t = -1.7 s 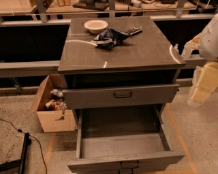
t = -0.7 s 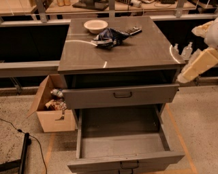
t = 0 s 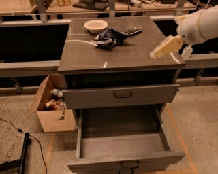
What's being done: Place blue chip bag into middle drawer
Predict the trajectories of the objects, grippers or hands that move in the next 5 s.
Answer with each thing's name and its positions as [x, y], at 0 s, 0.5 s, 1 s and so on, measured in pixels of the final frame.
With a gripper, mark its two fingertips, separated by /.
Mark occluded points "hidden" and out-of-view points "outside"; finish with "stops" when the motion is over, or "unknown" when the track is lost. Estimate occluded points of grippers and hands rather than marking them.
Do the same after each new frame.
blue chip bag: [110, 38] [110, 38] [110, 38] [110, 38] [110, 38] [109, 38] [109, 37] [103, 36] [101, 40] [103, 44] [105, 49]
robot gripper: [153, 56]/[175, 19] [147, 53]/[171, 17] [136, 49]/[160, 16] [122, 44]/[145, 15] [113, 43]/[135, 18] [109, 43]/[129, 21] [107, 45]/[125, 27] [108, 43]/[117, 32] [111, 42]/[116, 35] [115, 42]/[119, 36] [118, 43]/[122, 37]

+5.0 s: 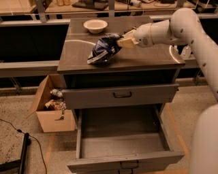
blue chip bag: [105, 49] [107, 52] [109, 56] [111, 66] [112, 89] [112, 105] [112, 109] [111, 118] [113, 129] [111, 140] [109, 146]
robot gripper: [118, 43]/[122, 37] [120, 45]/[124, 39] [122, 48]/[126, 41] [123, 57]/[128, 50] [123, 79]/[127, 73] [123, 94]/[127, 87] [122, 99]/[125, 93] [120, 109]/[123, 103] [121, 121]/[124, 116] [118, 133]/[122, 127] [117, 141]/[121, 136]

